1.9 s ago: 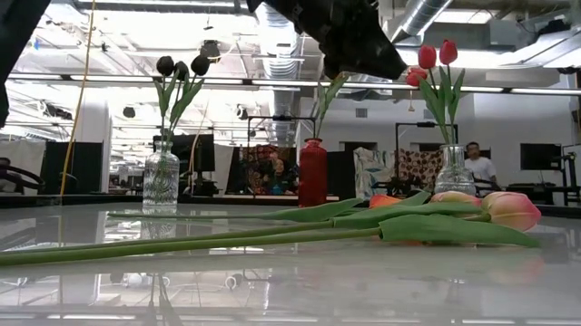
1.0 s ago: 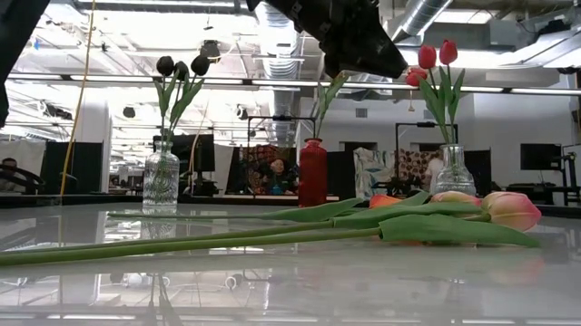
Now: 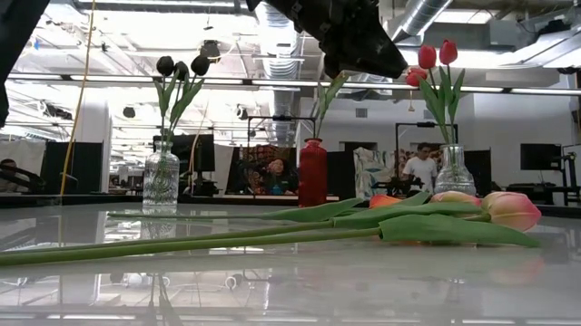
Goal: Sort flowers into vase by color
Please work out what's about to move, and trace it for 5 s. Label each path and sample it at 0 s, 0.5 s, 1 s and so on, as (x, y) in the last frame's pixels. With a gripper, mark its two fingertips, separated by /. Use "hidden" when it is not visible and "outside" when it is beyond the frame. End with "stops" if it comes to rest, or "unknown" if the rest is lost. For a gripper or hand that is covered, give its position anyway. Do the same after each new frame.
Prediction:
robot's left gripper: (399, 73)/(403, 67) (401, 71)/(405, 65) (401, 71)/(405, 65) (401, 71)/(405, 65) (400, 72)/(405, 65) (399, 73)/(403, 68) (399, 74)/(403, 68) (379, 63)/(383, 57) (335, 133)/(336, 129) (309, 161)/(308, 159) (294, 168)/(292, 167)
robot's right gripper: outside outside outside outside outside outside outside outside outside (502, 34)/(496, 52) (485, 64)/(485, 79)

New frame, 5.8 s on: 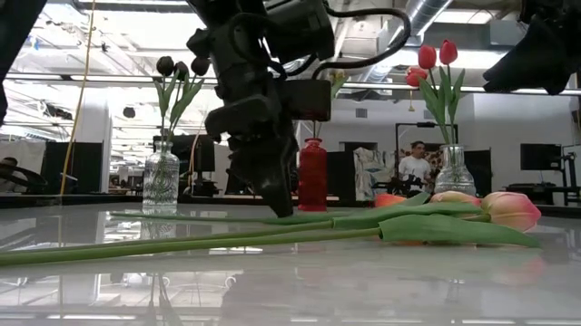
orange tulip: (297, 216) (300, 216) (302, 215) (317, 197) (368, 145) (404, 79) (418, 25) (417, 22) (416, 19) stops
robot's left gripper: (286, 214)/(283, 216) (289, 224)/(286, 225) (286, 234)/(285, 236) (291, 225)/(291, 225) (354, 161)/(354, 161) (421, 56)/(421, 56) outside outside outside stops
robot's right gripper: (483, 75)/(483, 87) (483, 76)/(484, 88) (483, 76)/(483, 87) (483, 76)/(484, 87) (483, 76)/(483, 87) (483, 76)/(484, 87) (480, 73)/(480, 82) (474, 20)/(470, 32) outside/(467, 4) outside outside

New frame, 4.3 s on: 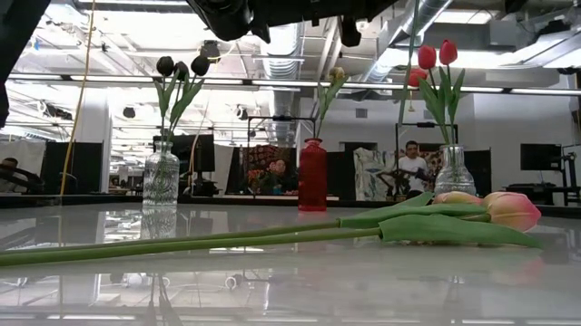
robot's left gripper: outside outside outside outside outside outside (422, 16)/(431, 2) (422, 21)/(431, 6) stops

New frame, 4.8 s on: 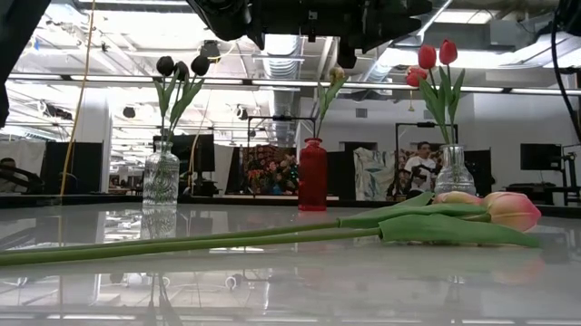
robot's left gripper: (422, 21)/(431, 6) (422, 21)/(431, 7) (422, 21)/(431, 7) (422, 22)/(431, 7) (422, 22)/(431, 7) (422, 22)/(431, 7) (420, 40)/(429, 27) (408, 93)/(416, 83) (389, 125)/(396, 116) (380, 137)/(388, 125) (377, 149)/(388, 139)

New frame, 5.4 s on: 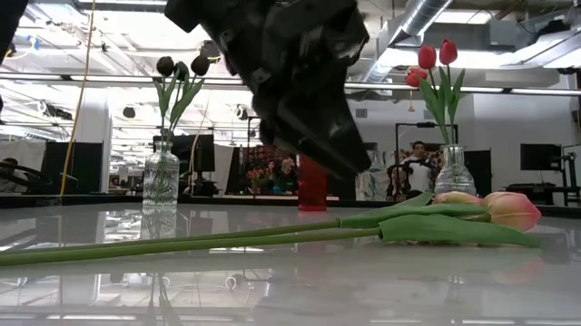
pink tulip: (330, 224) (330, 224) (330, 224) (342, 200) (355, 176) (341, 106) (320, 24) (311, 25) (310, 27) (316, 37) (319, 53)
robot's left gripper: (356, 170)/(367, 162) (369, 197)/(382, 190) (378, 229)/(392, 225) (384, 231)/(390, 229) (396, 197)/(397, 197) (382, 61)/(382, 61) outside (315, 1)/(315, 1) (323, 4)/(323, 4) (320, 17)/(320, 17) (325, 28)/(325, 28)
robot's right gripper: outside outside outside outside outside (477, 2)/(476, 5) (478, 5)/(477, 7) (478, 5)/(477, 7) outside (468, 1)/(467, 3) (469, 30)/(467, 32)

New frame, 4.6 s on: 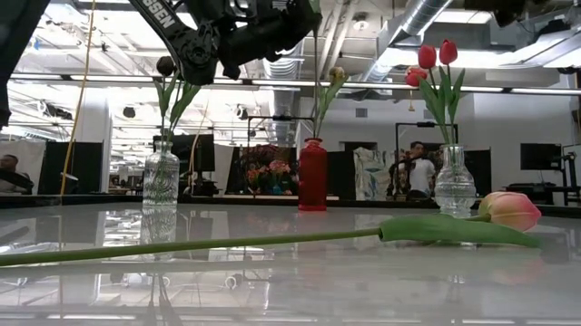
pink tulip: (316, 39) (320, 56) (321, 72) (322, 102) (322, 108) stops
pink tulip: (360, 233) (360, 233) (360, 233) (360, 233) (360, 233) (360, 233) (360, 233) (360, 233) (360, 233) (366, 214) (375, 190)
robot's left gripper: (320, 18)/(320, 18) (327, 31)/(327, 31) (328, 47)/(328, 47) (324, 63)/(332, 59) (317, 73)/(327, 69) (322, 58)/(329, 51) (351, 48)/(357, 32) (378, 49)/(386, 29) (422, 78)/(436, 58) (447, 198)/(473, 194) (430, 233)/(457, 235)
robot's right gripper: (467, 6)/(466, 7) (468, 38)/(466, 40) (466, 61)/(464, 63) (468, 60)/(466, 62) (468, 58)/(466, 59) (472, 69)/(471, 70) (467, 78)/(466, 79) (463, 83)/(460, 84) (458, 93)/(456, 94) (453, 100)/(451, 102) (452, 107)/(451, 109)

